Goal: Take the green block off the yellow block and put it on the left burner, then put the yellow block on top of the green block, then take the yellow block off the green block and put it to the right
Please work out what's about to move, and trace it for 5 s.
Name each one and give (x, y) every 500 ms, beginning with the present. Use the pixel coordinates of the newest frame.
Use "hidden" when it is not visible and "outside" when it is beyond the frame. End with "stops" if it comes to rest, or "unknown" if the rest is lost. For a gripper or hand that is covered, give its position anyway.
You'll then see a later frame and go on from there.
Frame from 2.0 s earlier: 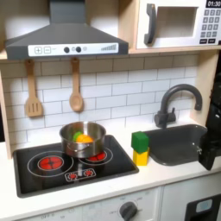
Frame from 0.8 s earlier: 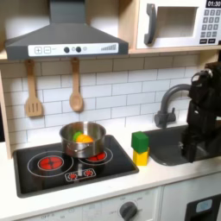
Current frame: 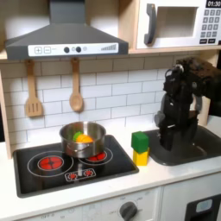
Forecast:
gripper: (176, 141) (167, 138) (157, 135) (151, 134) (143, 138) (142, 137) (143, 137) (144, 138) (145, 140) (145, 141) (143, 142)

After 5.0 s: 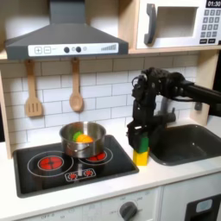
green block: (140, 142) (139, 142) (135, 143) (129, 143) (122, 144) (105, 151) (86, 157) (72, 163) (64, 169) (56, 175) (51, 179)
gripper: (143, 142) (140, 140) (138, 140) (137, 141) (122, 141) (105, 146) (84, 154) (64, 161) (56, 169) (53, 173) (50, 173)

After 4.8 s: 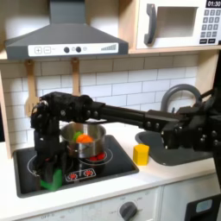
gripper: (51, 174) (50, 178) (50, 176) (51, 167) (53, 162) (54, 155) (67, 149) (91, 147) (105, 148) (117, 143) (128, 140)

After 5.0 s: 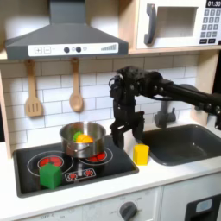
gripper: (128, 140) (135, 140) (138, 141) (138, 143) (141, 147) (143, 148) (142, 149) (141, 151) (141, 154) stops

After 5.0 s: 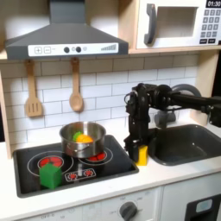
yellow block: (140, 155) (139, 154) (136, 151) (132, 148) (129, 144) (118, 140) (106, 139) (94, 140) (85, 140) (75, 139) (66, 143)
gripper: (141, 155) (141, 155) (142, 151) (138, 149) (130, 142) (120, 137) (107, 136) (95, 137) (87, 139) (75, 137) (66, 138)

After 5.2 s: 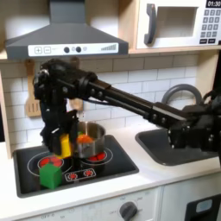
yellow block: (62, 147) (58, 149) (54, 152) (50, 157) (45, 161) (48, 164) (50, 159) (48, 156) (49, 159) (51, 160) (51, 160)
gripper: (63, 143) (60, 149) (54, 149) (48, 154) (47, 158) (51, 160) (52, 155) (51, 152) (51, 155) (54, 157) (54, 158)

